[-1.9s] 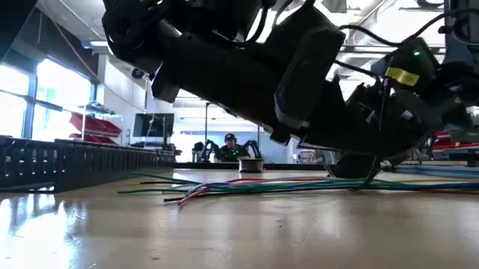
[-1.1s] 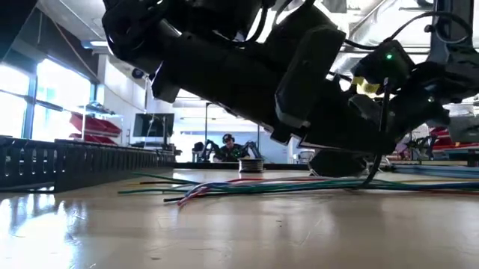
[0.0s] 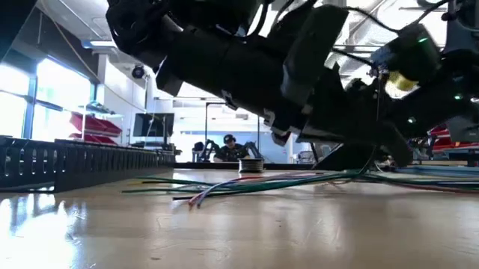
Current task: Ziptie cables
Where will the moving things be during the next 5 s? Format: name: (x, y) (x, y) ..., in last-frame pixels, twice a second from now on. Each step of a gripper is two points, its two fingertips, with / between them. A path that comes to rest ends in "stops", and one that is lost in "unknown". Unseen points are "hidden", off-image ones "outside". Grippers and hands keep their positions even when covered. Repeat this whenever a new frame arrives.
bundle of coloured wires: (308, 181) (308, 185) (308, 182) (307, 180) (307, 183) (305, 182) (304, 180) (303, 180) (302, 180) (302, 179) (299, 176)
black zip tie: (370, 158) (358, 151) (359, 139) (345, 136) (339, 139) (339, 139) (338, 137) (336, 138) (334, 139) (331, 139) (327, 135)
left gripper: (391, 140)/(387, 134) (378, 154)/(376, 148) (375, 143)/(375, 136) (356, 130)/(355, 124) (349, 129)/(347, 123) (349, 129)/(347, 123) (347, 124)/(345, 118) (344, 125)/(343, 119) (341, 127)/(341, 120) (337, 132)/(339, 125) (335, 130)/(338, 123)
right gripper: (316, 170)/(313, 167) (344, 152)/(341, 146) (348, 143)/(347, 137) (330, 133)/(329, 127) (321, 133)/(320, 126) (318, 132)/(317, 126) (314, 127)/(312, 121) (312, 125)/(310, 118) (310, 123)/(308, 116) (308, 116)/(307, 109) (308, 111)/(307, 105)

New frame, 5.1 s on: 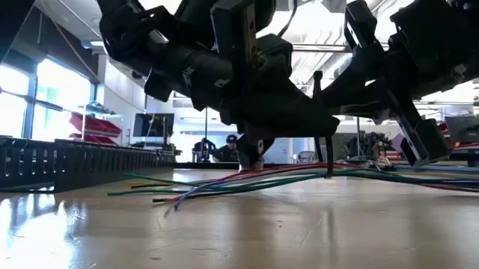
bundle of coloured wires: (299, 175) (298, 168) (302, 161) (303, 169) (304, 178) (303, 185) stops
black zip tie: (326, 134) (323, 129) (327, 117) (328, 122) (333, 134) (358, 182) (368, 194) (368, 194) (368, 194) (364, 195) (361, 196)
left gripper: (335, 129)/(338, 123) (330, 128)/(334, 120) (335, 114)/(338, 107) (334, 121)/(343, 106) (335, 128)/(345, 108) (342, 128)/(349, 112) (352, 128)/(360, 115) (407, 149)/(414, 135) (476, 221)/(478, 186) (474, 219)/(478, 196) (473, 217)/(478, 205)
right gripper: (308, 111)/(307, 104) (307, 105)/(306, 98) (311, 96)/(311, 90) (318, 107)/(318, 101) (317, 120)/(316, 113) (319, 127)/(318, 120) (321, 130)/(319, 123) (323, 131)/(321, 124) (327, 134)/(325, 127) (338, 142)/(335, 135) (349, 151)/(346, 143)

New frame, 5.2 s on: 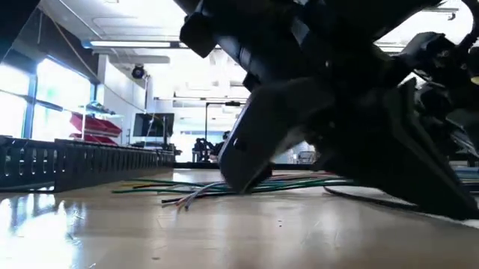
black zip tie: (359, 197) (385, 195) (385, 195) (385, 195) (388, 194) (391, 192) (397, 175) (384, 142) (386, 138) (394, 141) (399, 142)
left gripper: (472, 217)/(478, 209) (478, 170)/(478, 162) (400, 134)/(406, 126) (357, 170)/(363, 164) (358, 173)/(365, 166) (359, 174)/(367, 168) (365, 164)/(373, 157) (393, 119)/(401, 112) (407, 91)/(414, 85) (411, 97)/(421, 88) (414, 100)/(425, 90)
right gripper: (353, 154)/(350, 146) (372, 171)/(369, 164) (460, 163)/(452, 151) (469, 178)/(460, 173) (475, 194)/(471, 186) (468, 197)/(466, 187) (412, 139)/(402, 130) (372, 78)/(370, 69) (376, 86)/(373, 78) (393, 122)/(387, 115) (392, 152)/(383, 144)

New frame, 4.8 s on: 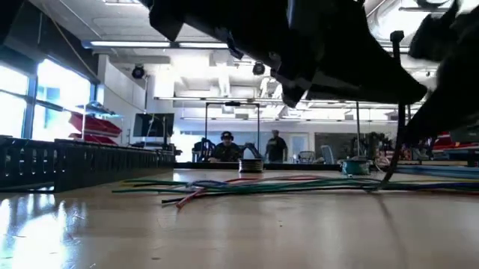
bundle of coloured wires: (303, 185) (303, 185) (303, 185) (303, 185) (303, 185) (307, 179) (308, 172) (307, 173) (305, 178) (305, 176) (305, 173)
black zip tie: (399, 142) (399, 142) (399, 142) (398, 142) (397, 141) (374, 133) (367, 123) (369, 122) (369, 126) (369, 124) (369, 121)
left gripper: (414, 100)/(425, 90) (414, 99)/(426, 89) (414, 98)/(426, 88) (414, 98)/(426, 88) (414, 98)/(426, 88) (400, 103)/(405, 94) (391, 105)/(395, 97) stops
right gripper: (403, 144)/(395, 137) (375, 163)/(365, 155) (353, 174)/(343, 166) (348, 177)/(340, 170) (346, 177)/(341, 173) (335, 147)/(332, 141) (332, 122)/(329, 115) (342, 114)/(339, 106) (335, 120)/(332, 111) (335, 116)/(333, 108) (336, 108)/(334, 100)

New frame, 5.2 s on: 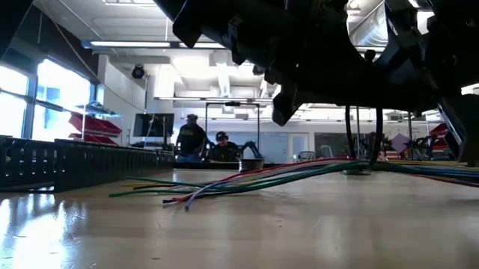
black zip tie: (369, 120) (369, 118) (369, 117) (372, 112) (377, 107) (377, 106) stops
left gripper: (389, 105)/(393, 96) (389, 104)/(393, 96) (388, 104)/(392, 96) (393, 99)/(396, 91) (399, 92)/(402, 84) stops
right gripper: (337, 103)/(335, 96) (337, 102)/(336, 95) (337, 101)/(336, 94) (338, 97)/(337, 90) (339, 92)/(338, 84) (339, 92)/(338, 84) (339, 91)/(338, 84) (341, 90)/(339, 83) (343, 89)/(341, 82) stops

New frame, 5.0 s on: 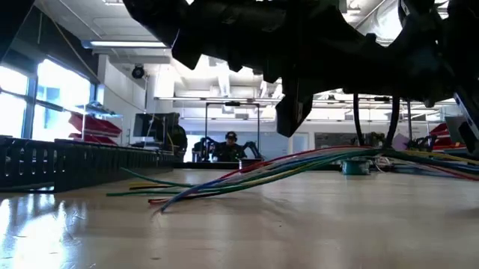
bundle of coloured wires: (299, 164) (299, 164) (299, 164) (300, 163) (301, 163) (299, 166) (298, 170) (298, 176) (299, 183) stops
black zip tie: (378, 103) (377, 104) (378, 103) (379, 100) (377, 101) (369, 104) (367, 111) (366, 119) (365, 126) (368, 130) (368, 130)
left gripper: (402, 91)/(404, 82) (402, 91)/(404, 82) (402, 88)/(404, 80) (400, 81)/(402, 72) (396, 81)/(398, 73) (383, 84)/(385, 75) (382, 97)/(385, 86) (380, 110)/(382, 87) (377, 117)/(377, 82) (377, 102)/(379, 81) (376, 99)/(376, 84)
right gripper: (345, 91)/(344, 84) (340, 92)/(338, 84) (342, 87)/(341, 79) (347, 78)/(347, 71) (348, 79)/(347, 71) (347, 77)/(346, 69) (345, 79)/(344, 71) (346, 87)/(345, 79) (347, 96)/(346, 89) stops

